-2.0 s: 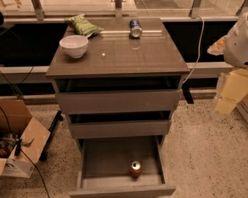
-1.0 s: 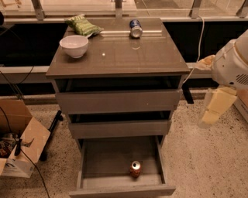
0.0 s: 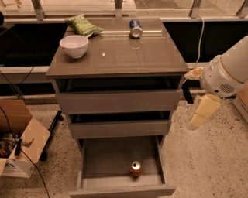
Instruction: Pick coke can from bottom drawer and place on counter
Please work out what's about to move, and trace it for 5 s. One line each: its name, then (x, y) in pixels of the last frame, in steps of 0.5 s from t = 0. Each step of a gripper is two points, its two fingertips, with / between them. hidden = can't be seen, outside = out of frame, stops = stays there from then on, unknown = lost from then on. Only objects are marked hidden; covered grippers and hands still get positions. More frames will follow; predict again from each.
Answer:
robot gripper with yellow fingers: (191, 128)/(185, 76) (178, 135)/(178, 88) (172, 140)/(174, 101) (168, 144)/(171, 112) (162, 147)/(169, 118) (157, 149)/(166, 124) (156, 153)/(165, 131) (155, 157)/(163, 134) (155, 164)/(161, 139) (154, 167)/(157, 143) (151, 170)/(156, 144)

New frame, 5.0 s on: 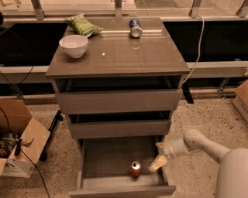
red coke can: (136, 169) (136, 169) (136, 169) (136, 169) (136, 169) (135, 170) (134, 171) (139, 168) (146, 163) (156, 158) (164, 150)
robot gripper with yellow fingers: (151, 170)/(156, 144) (144, 173)/(151, 149) (139, 175)/(146, 152) (134, 176)/(141, 155) (130, 178)/(136, 158) (128, 176)/(133, 161) (126, 174)/(131, 163) (132, 169)/(135, 160) (138, 162)/(141, 154) (148, 156)/(151, 147) (156, 147)/(158, 137)

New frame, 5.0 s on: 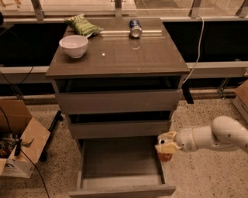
red coke can: (164, 150) (169, 126) (175, 95) (174, 94) (176, 87) (177, 75) (173, 57) (164, 52) (154, 47) (148, 46) (143, 44)
robot gripper with yellow fingers: (156, 147)/(158, 137) (159, 125)/(161, 113) (162, 95)/(166, 82) (161, 95)/(165, 80) (163, 86)/(167, 73) (166, 73)/(170, 60) (162, 53)/(169, 40) (154, 47)/(160, 36) (145, 41)/(152, 32) (139, 40)/(146, 31) (134, 39)/(141, 30)

